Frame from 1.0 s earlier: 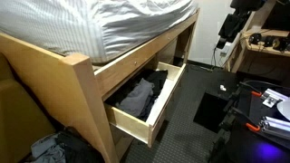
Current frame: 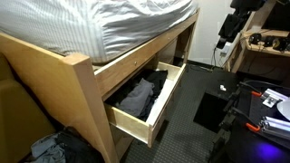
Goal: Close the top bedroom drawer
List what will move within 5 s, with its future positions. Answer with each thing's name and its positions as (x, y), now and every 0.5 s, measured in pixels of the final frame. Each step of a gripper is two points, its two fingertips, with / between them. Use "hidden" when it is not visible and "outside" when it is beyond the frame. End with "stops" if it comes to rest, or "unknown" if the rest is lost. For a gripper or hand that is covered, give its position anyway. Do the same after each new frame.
gripper: (228, 41)/(219, 47) (228, 41)/(219, 47) (228, 41)/(219, 47) (230, 62)/(221, 69) (237, 87)/(226, 96) (226, 84)/(214, 91) (252, 87)/(234, 97) (257, 88)/(238, 99) (252, 104)/(234, 116) (229, 108)/(212, 120) (238, 118)/(219, 126)

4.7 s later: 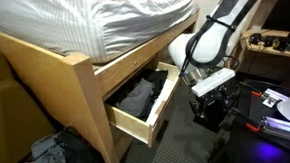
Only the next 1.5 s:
gripper: (225, 109)/(207, 120) (244, 122)/(222, 127) (244, 124)/(220, 126) (243, 124)/(219, 125)

